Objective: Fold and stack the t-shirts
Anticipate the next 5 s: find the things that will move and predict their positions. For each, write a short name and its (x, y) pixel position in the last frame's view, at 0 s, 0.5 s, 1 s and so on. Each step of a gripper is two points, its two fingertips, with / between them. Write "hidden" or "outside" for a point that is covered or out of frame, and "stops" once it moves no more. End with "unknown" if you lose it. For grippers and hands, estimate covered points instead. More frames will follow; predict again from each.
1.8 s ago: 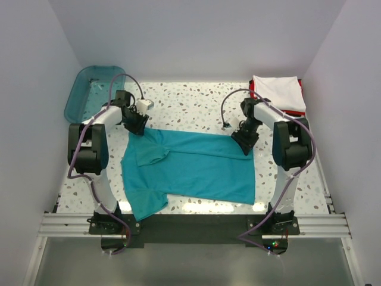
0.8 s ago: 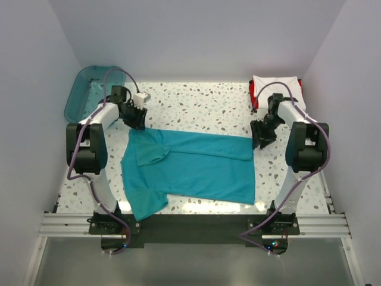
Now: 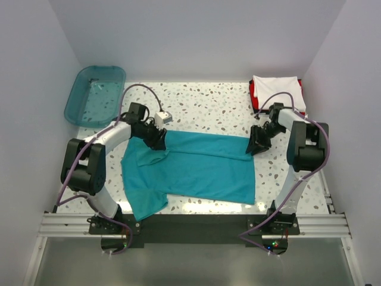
teal t-shirt: (186, 169) (186, 169) (186, 169) (186, 169) (186, 169) (186, 169) (186, 168) (187, 167) (186, 167) (187, 166) (189, 152)
robot's left gripper: (162, 144)/(166, 149) (168, 151)/(171, 156) (202, 145)/(202, 152) (212, 164)/(210, 172) (211, 167)/(209, 174) (211, 167)/(209, 174) (211, 167)/(209, 174) (211, 168)/(209, 174) (202, 147)/(201, 153) (148, 134)/(152, 137) (143, 126)/(147, 127)
robot's right gripper: (246, 153)/(251, 154) (246, 154)/(251, 156) (248, 154)/(252, 156) (250, 150)/(255, 152) (249, 144)/(253, 145) (249, 143)/(253, 144) (250, 143)/(251, 143) (251, 134)/(251, 135) (250, 133)/(256, 134) (232, 143)/(238, 141) (237, 134)/(244, 130)

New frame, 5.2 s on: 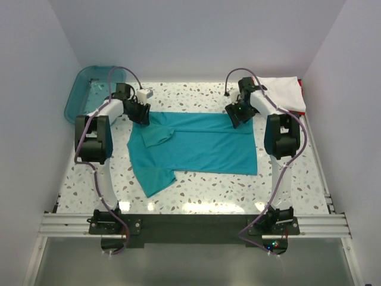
teal t-shirt: (189, 147) (189, 147) (189, 147) (189, 147) (189, 147) (189, 150) (192, 145) (192, 142) (192, 140) stops
robot's left gripper: (144, 121)/(150, 124) (143, 134)/(147, 145) (146, 175)/(146, 187) (148, 177)/(148, 188) (152, 185)/(151, 194) (151, 185)/(151, 185) (152, 153)/(152, 153) (153, 138)/(153, 138) (153, 129)/(153, 129) stops
robot's right gripper: (235, 127)/(244, 122) (241, 141)/(250, 129) (250, 176)/(253, 169) (252, 175)/(252, 173) (252, 173)/(252, 173) (254, 174)/(254, 174) (254, 159)/(254, 159) (253, 154)/(253, 154) (253, 147)/(253, 147) (251, 144)/(251, 144) (251, 144)/(251, 144)

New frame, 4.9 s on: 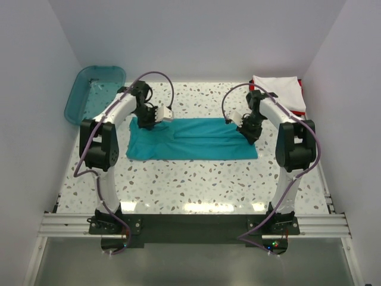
robot's left gripper: (151, 129)/(151, 129) (152, 123)/(153, 128) (144, 120)/(147, 125) (152, 133)/(155, 136) (156, 115)/(161, 119) (154, 131)/(159, 134) (155, 125)/(159, 127) (162, 98)/(169, 103) (167, 120)/(171, 123) (176, 112)/(181, 115) (173, 105)/(179, 110)
robot's right gripper: (251, 144)/(251, 144) (250, 146)/(251, 144) (245, 130)/(248, 126) (238, 134)/(241, 131) (239, 140)/(242, 136) (240, 133)/(241, 130) (236, 158)/(237, 155) (219, 156)/(220, 153) (221, 170)/(222, 168) (212, 173)/(214, 170) (206, 124)/(208, 121)

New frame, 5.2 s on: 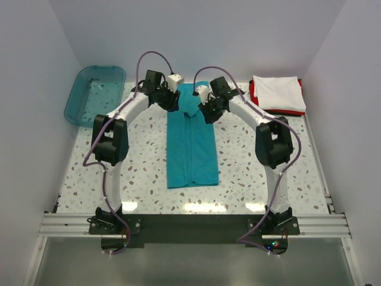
teal t-shirt: (192, 136) (191, 133) (188, 129) (188, 129) (188, 129) (188, 129) (188, 129) (186, 132) (186, 123) (186, 118) (186, 117)
robot's left gripper: (174, 106)/(179, 109) (174, 116)/(177, 119) (171, 112)/(178, 117) (157, 80)/(167, 101) (167, 172)/(163, 189) (167, 173)/(165, 182) (169, 171)/(169, 172) (168, 174)/(168, 174) (170, 137)/(170, 137) (170, 121)/(170, 121) (164, 107)/(165, 116)
robot's right gripper: (206, 123)/(208, 121) (209, 122)/(209, 122) (211, 116)/(213, 114) (203, 98)/(215, 79) (211, 188)/(206, 171) (207, 181)/(204, 172) (205, 174)/(204, 174) (205, 173)/(205, 173) (204, 137)/(204, 137) (201, 121)/(201, 121) (203, 118)/(203, 109)

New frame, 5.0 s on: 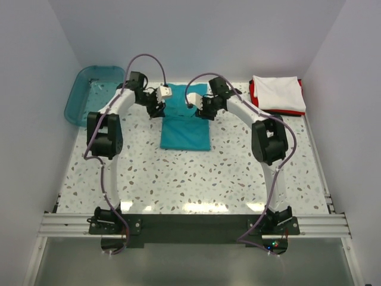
teal t-shirt: (186, 117) (186, 117) (186, 117) (185, 114) (189, 125) (194, 146) (194, 154) (194, 161) (195, 159) (195, 151) (195, 150)
robot's left gripper: (163, 107)/(165, 116) (161, 127)/(162, 136) (166, 143)/(165, 153) (165, 147)/(164, 147) (168, 125)/(168, 126) (171, 162)/(171, 162) (174, 149)/(174, 150) (174, 142)/(174, 142) (174, 139)/(174, 139) (174, 126)/(176, 130) (173, 127)/(177, 132)
robot's right gripper: (203, 118)/(203, 109) (207, 144)/(206, 138) (206, 152)/(205, 147) (205, 147)/(205, 147) (212, 122)/(212, 121) (224, 157)/(224, 157) (223, 153)/(223, 153) (217, 145)/(217, 145) (218, 144)/(218, 144) (218, 137)/(220, 128) (209, 127)/(217, 116)

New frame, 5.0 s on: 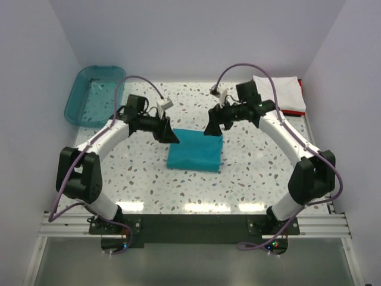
robot's left gripper: (177, 137)/(180, 141) (180, 168)/(183, 167) (176, 164)/(178, 163) (178, 169)/(180, 168) (172, 150)/(175, 152) (200, 155)/(200, 166) (213, 170)/(211, 177) (216, 163)/(216, 163) (217, 161)/(217, 161) (217, 159)/(217, 159) (214, 153)/(214, 160)
robot's right gripper: (204, 133)/(212, 124) (198, 165)/(205, 167) (204, 154)/(210, 154) (207, 171)/(210, 172) (215, 154)/(221, 153) (227, 149)/(239, 155) (230, 152)/(241, 163) (226, 150)/(236, 162) (211, 140)/(218, 153) (204, 136)/(209, 147) (207, 139)/(207, 139)

